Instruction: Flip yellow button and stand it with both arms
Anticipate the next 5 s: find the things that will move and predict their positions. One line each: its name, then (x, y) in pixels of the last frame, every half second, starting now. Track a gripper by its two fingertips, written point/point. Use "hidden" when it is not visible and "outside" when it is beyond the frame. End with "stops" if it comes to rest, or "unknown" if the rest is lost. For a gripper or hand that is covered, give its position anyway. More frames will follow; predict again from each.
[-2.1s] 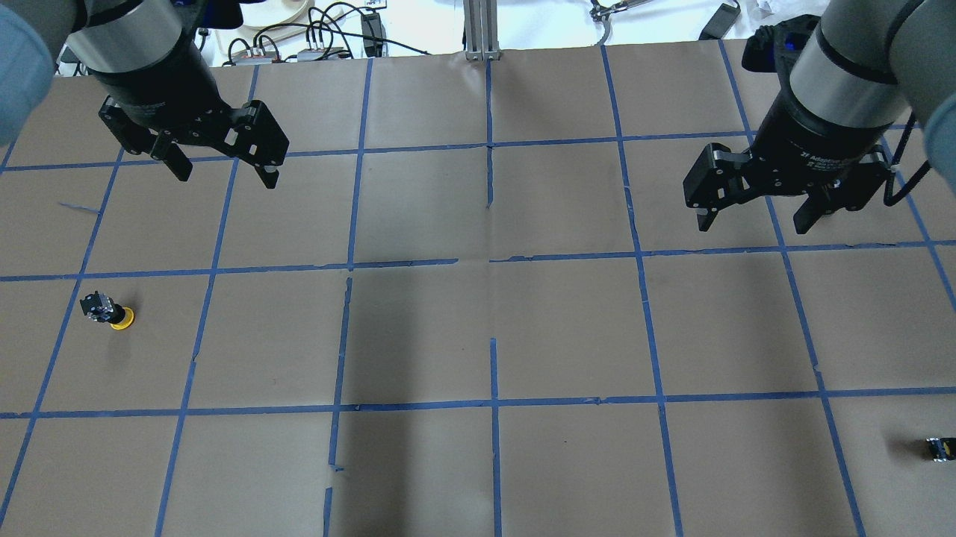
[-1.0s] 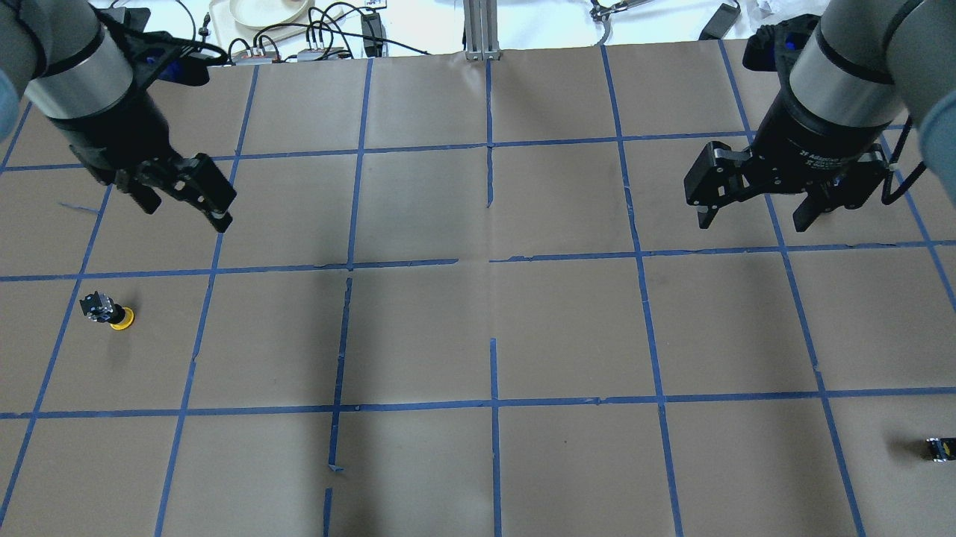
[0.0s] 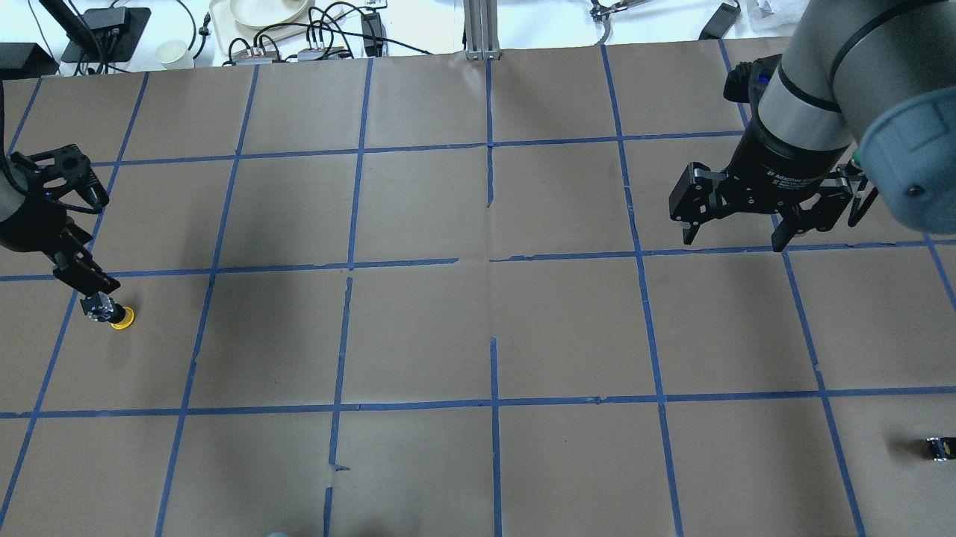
yellow push button: (108, 312) (108, 312) (108, 312) (108, 312) (108, 312) (108, 312) (108, 312) (181, 300) (260, 287) (358, 268) (449, 247)
robot's left gripper: (85, 242)/(113, 285) (78, 262)/(92, 308) (84, 268)/(94, 313) (91, 279)/(100, 323) (94, 283)/(105, 323) (94, 286)/(106, 320) (97, 292)/(104, 312) (106, 288)/(113, 306) (203, 275)/(213, 288) (335, 263)/(346, 266) (436, 242)/(444, 236)
robot's right gripper: (691, 240)/(773, 246) (681, 214)/(757, 221) (681, 208)/(756, 214) (681, 215)/(757, 222) (682, 211)/(761, 218) (686, 226)/(769, 234) (686, 232)/(769, 241) (688, 234)/(770, 242) (689, 234)/(771, 243) (683, 226)/(765, 238) (620, 144)/(678, 204)

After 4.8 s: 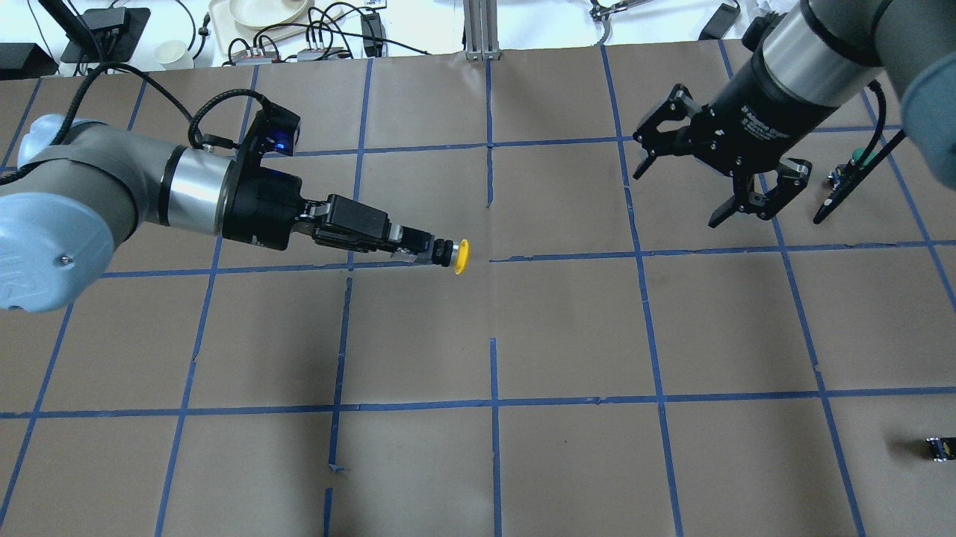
yellow push button: (436, 251) (473, 241) (503, 217) (504, 213) (505, 209) (505, 202) (505, 200) (505, 199) (513, 200) (567, 212) (674, 237)
robot's left gripper: (406, 248)/(415, 244) (465, 235)/(472, 225) (486, 221)/(491, 208) (487, 218)/(491, 204) (488, 209)/(492, 195) (488, 206)/(492, 191) (488, 206)/(492, 191) (488, 207)/(492, 192) (479, 213)/(485, 186) (459, 229)/(470, 196) (412, 219)/(443, 181)
robot's right gripper: (644, 182)/(715, 223) (597, 97)/(635, 175) (580, 126)/(605, 205) (564, 133)/(585, 219) (543, 149)/(563, 237) (529, 154)/(549, 244) (527, 160)/(545, 244) (524, 184)/(533, 226) (528, 184)/(536, 224) (573, 192)/(587, 229) (697, 212)/(725, 234)

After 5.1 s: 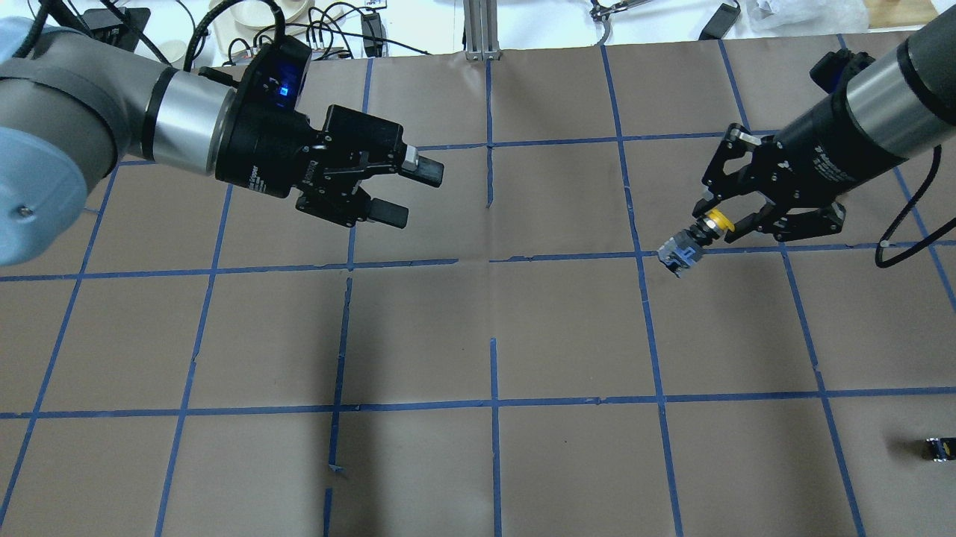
yellow push button: (695, 242) (775, 248) (863, 253) (891, 260) (900, 271) (904, 279) (900, 283) (896, 288) stops
robot's left gripper: (402, 217)/(437, 179) (342, 192)/(394, 154) (276, 173)/(347, 151) (237, 162)/(319, 155) (204, 164)/(290, 164) (190, 181)/(279, 181) (195, 189)/(284, 184) (194, 185)/(281, 182) (182, 195)/(263, 191) (177, 193)/(255, 192) (185, 186)/(260, 185)
robot's right gripper: (715, 218)/(744, 236) (785, 222)/(813, 222) (863, 233)/(886, 221) (891, 248)/(909, 231) (905, 266)/(919, 247) (910, 277)/(921, 256) (904, 282)/(913, 260) (897, 288)/(909, 263) (925, 292)/(954, 251) (955, 273)/outside (910, 238)/outside

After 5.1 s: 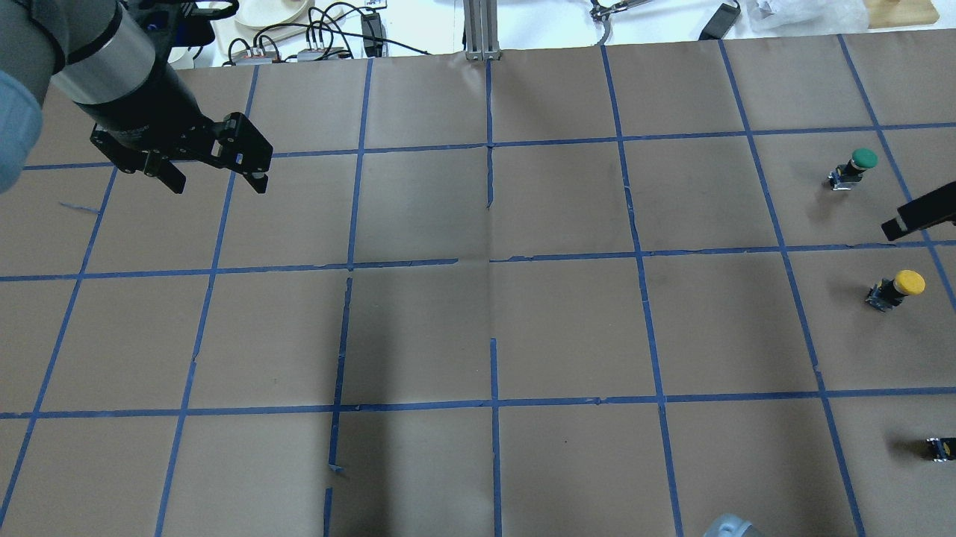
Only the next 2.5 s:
robot's right gripper: (891, 229)/(953, 215) (781, 203)/(856, 201) (715, 197)/(795, 200) (702, 201)/(789, 204) (701, 197)/(791, 200) (680, 195)/(768, 202)

